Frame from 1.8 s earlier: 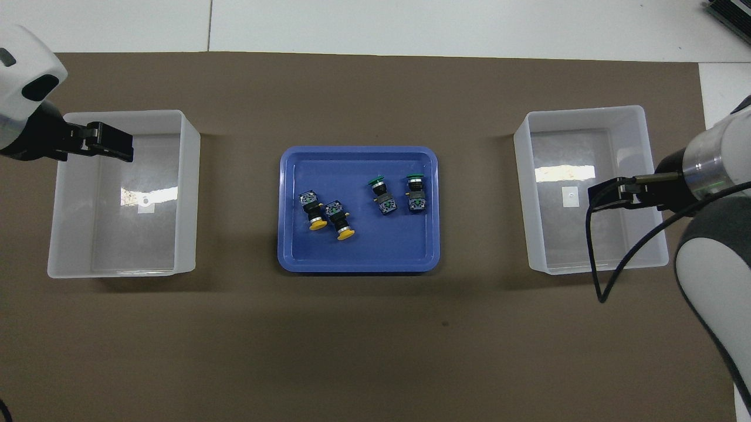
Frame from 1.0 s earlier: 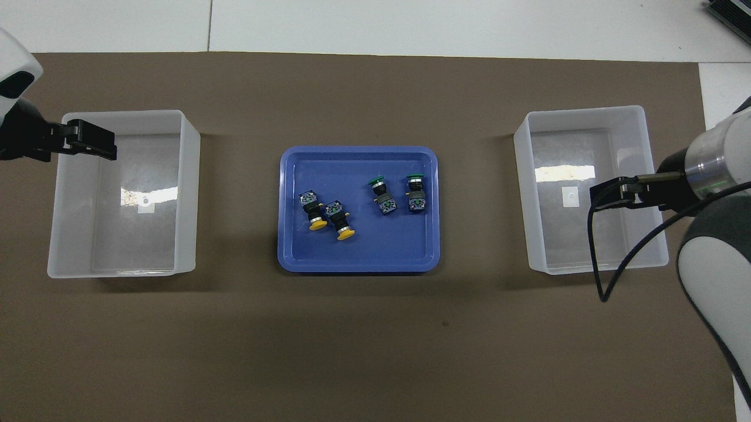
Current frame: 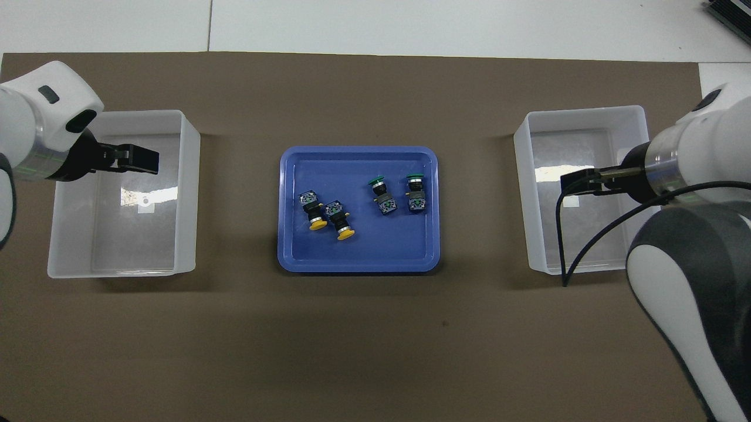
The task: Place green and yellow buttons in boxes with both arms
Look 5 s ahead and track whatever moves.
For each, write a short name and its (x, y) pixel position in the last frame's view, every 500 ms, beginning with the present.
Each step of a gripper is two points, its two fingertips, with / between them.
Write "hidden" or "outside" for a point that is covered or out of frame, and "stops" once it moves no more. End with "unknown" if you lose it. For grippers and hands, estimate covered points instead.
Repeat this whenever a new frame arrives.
yellow push button: (313, 211) (313, 211) (313, 211) (313, 211) (313, 211) (313, 211) (315, 210) (314, 209) (300, 195) (243, 168) (159, 158)
green push button: (415, 193) (415, 193) (415, 193) (415, 193) (415, 193) hidden (415, 193) (415, 193) (415, 193) (415, 193) (432, 181)
robot's left gripper: (195, 177)/(139, 178) (273, 190)/(225, 203) (285, 181)/(244, 203) (313, 193)/(278, 217) (319, 192)/(288, 217) (320, 190)/(294, 213) (318, 193)/(298, 210) (315, 195)/(301, 208) (307, 181)/(291, 194) (252, 151)/(233, 163) (167, 140)/(145, 148)
robot's right gripper: (592, 181)/(536, 184) (511, 174)/(464, 175) (464, 173)/(421, 175) (441, 183)/(406, 186) (426, 192)/(397, 195) (429, 192)/(399, 194) (428, 194)/(399, 194) (428, 194)/(399, 193) (431, 190)/(402, 189) (427, 197)/(404, 197) (427, 189)/(409, 189)

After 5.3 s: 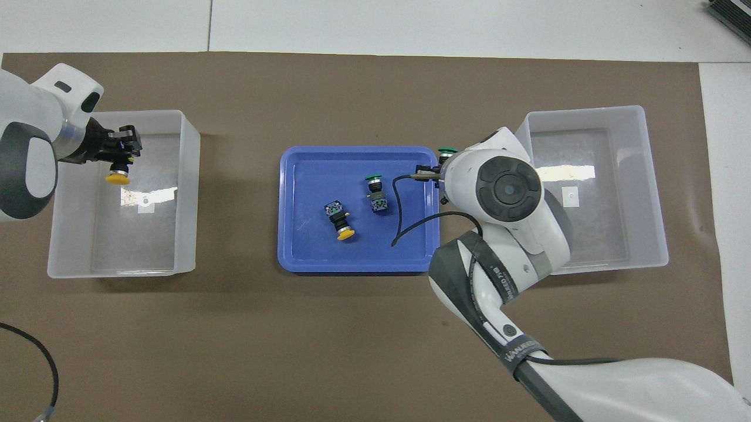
yellow push button: (119, 162) (132, 183) (145, 193) (144, 193) (144, 193) hidden (144, 193) (144, 193) (144, 193) (144, 193) hidden
yellow push button: (339, 220) (339, 220) (339, 220) (339, 220) (339, 220) (339, 220) (339, 220) (339, 220) (339, 219) (331, 208) (292, 179)
green push button: (448, 168) (524, 155) (580, 153) (584, 154) (578, 156) hidden (578, 156) stops
robot's left gripper: (133, 150)/(111, 155) (149, 181)/(129, 186) (155, 178)/(125, 184) (150, 156)/(115, 162) (221, 157)/(188, 170) (289, 179)/(260, 197) (329, 198)/(304, 217) (350, 208)/(328, 225) (346, 211)/(331, 222) (338, 199)/(324, 211) (270, 155)/(255, 168)
robot's right gripper: (453, 176)/(435, 174) (546, 152)/(526, 151) (594, 159)/(575, 160) (585, 161)/(568, 161) (599, 146)/(558, 147) (536, 150)/(491, 150) (461, 163)/(418, 169) (432, 182)/(390, 192) (431, 185)/(390, 195) (425, 186)/(385, 195) (397, 198)/(360, 207)

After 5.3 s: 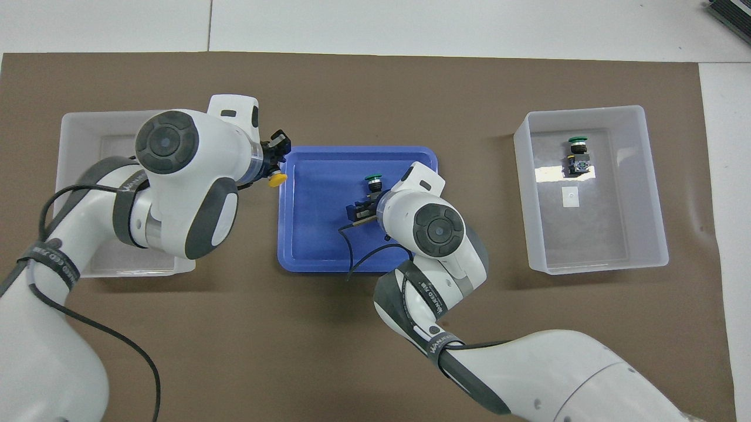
yellow push button: (272, 164) (160, 152) (128, 174) (106, 191) (110, 193) stops
green push button: (375, 193) (378, 188) (492, 154) (574, 131) (567, 139) (560, 146) stops
robot's left gripper: (235, 153)/(217, 164) (158, 152)/(137, 158) (119, 175)/(100, 178) (118, 188)/(91, 191) (117, 168)/(74, 172) (134, 155)/(83, 158) (145, 166)/(85, 170) (124, 177)/(57, 181) (141, 186)/(76, 190) (129, 188)/(63, 192) (93, 185)/(27, 188)
robot's right gripper: (391, 200)/(363, 206) (401, 186)/(383, 187) (527, 138)/(507, 137) (591, 144)/(572, 145) (579, 154)/(561, 154) (570, 155)/(553, 157) (585, 147)/(551, 152) (624, 148)/(575, 151) (623, 159)/(567, 162) (636, 181)/(574, 184) (642, 181)/(579, 184)

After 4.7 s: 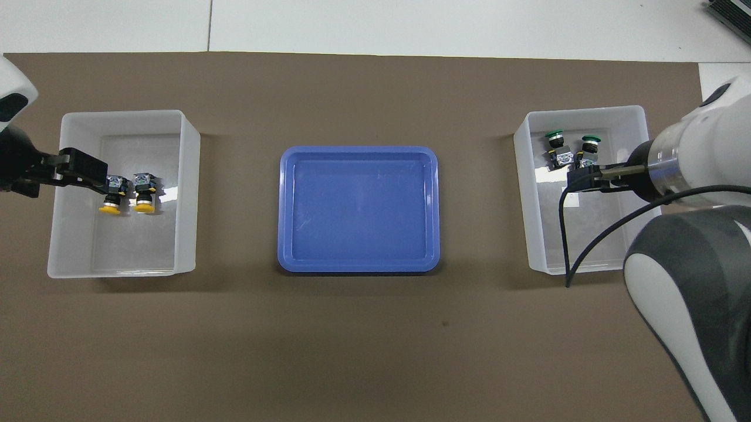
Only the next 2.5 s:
robot's right gripper: (640, 182)/(578, 185) (645, 179)/(582, 182) (663, 191)/(598, 192) (657, 197)/(594, 199) (652, 201)/(590, 202) (651, 202)/(589, 203)

